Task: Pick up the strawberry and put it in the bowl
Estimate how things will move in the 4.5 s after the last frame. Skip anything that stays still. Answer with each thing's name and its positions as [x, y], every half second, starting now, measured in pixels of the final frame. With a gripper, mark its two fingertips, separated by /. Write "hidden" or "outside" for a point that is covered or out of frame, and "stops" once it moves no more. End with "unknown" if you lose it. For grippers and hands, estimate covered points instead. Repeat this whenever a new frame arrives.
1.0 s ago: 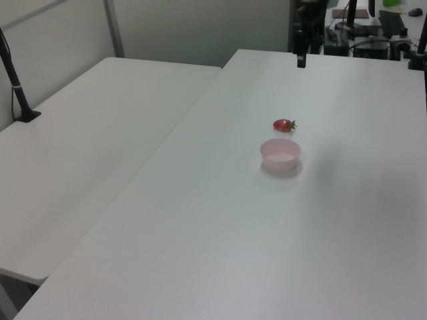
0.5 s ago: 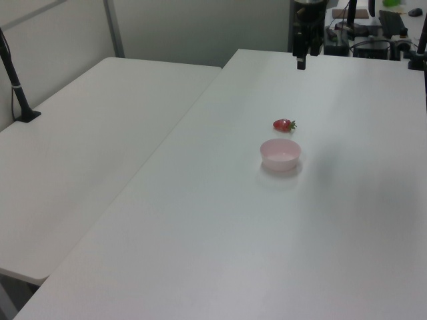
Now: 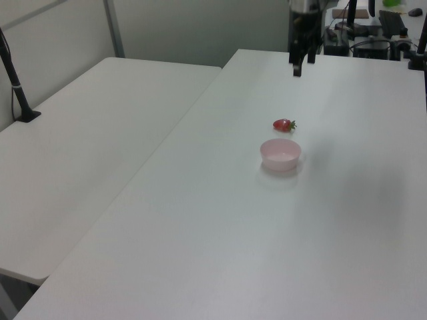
red strawberry: [284, 125] [284, 125] [284, 125] [284, 125] [283, 124] [280, 116] [280, 110] [283, 137] [276, 158] [276, 159]
gripper: [310, 66]/[297, 78] [301, 104]/[289, 117] [294, 115]/[283, 127] [289, 122]/[281, 132] [286, 123]/[280, 130] [281, 115]/[276, 121] [281, 107]/[276, 112] [287, 133]/[282, 142] [289, 109]/[280, 124] [310, 62]/[300, 76]

